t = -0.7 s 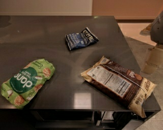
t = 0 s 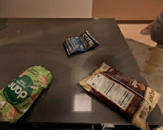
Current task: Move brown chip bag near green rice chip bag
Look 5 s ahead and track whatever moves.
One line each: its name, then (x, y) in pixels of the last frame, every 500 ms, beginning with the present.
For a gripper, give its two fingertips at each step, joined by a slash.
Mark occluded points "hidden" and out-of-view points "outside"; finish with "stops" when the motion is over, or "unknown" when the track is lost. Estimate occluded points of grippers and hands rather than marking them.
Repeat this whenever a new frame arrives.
brown chip bag: (120, 93) (120, 93) (120, 93) (120, 93) (120, 93) (120, 93) (120, 93) (120, 93) (119, 93) (114, 93) (102, 89)
robot gripper: (145, 75)/(141, 33) (144, 77)/(140, 37) (144, 80)/(140, 41) (144, 85)/(142, 45) (144, 95)/(143, 54) (142, 106)/(140, 64) (137, 113)/(135, 71) (132, 113)/(131, 76) (128, 108)/(129, 81) (121, 100)/(125, 82) (111, 94)/(114, 78)

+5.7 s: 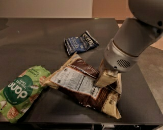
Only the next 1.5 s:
brown chip bag: (85, 85) (75, 88) (71, 90) (70, 91)
robot gripper: (96, 86)/(99, 73) (86, 89)/(89, 78) (81, 94)/(83, 78) (79, 97)/(80, 77)

